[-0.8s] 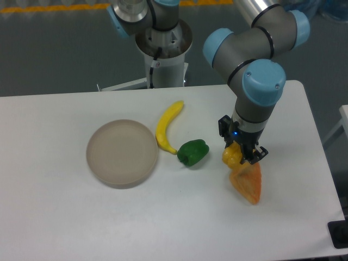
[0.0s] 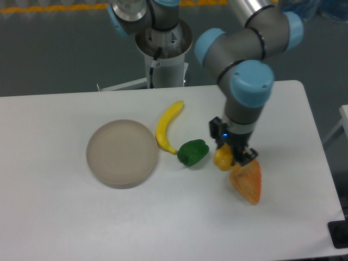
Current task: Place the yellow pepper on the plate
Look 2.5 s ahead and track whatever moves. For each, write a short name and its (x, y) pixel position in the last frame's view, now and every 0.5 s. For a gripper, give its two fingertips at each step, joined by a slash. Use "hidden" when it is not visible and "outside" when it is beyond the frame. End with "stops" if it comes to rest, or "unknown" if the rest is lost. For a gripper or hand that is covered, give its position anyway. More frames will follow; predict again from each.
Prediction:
yellow pepper: (225, 157) (172, 153) (120, 149) (116, 153) stops
gripper: (236, 159)/(226, 150) (160, 159)/(153, 149) (122, 154)/(115, 141) (121, 160)/(109, 136) (179, 168)/(160, 146) (231, 152)/(211, 130)

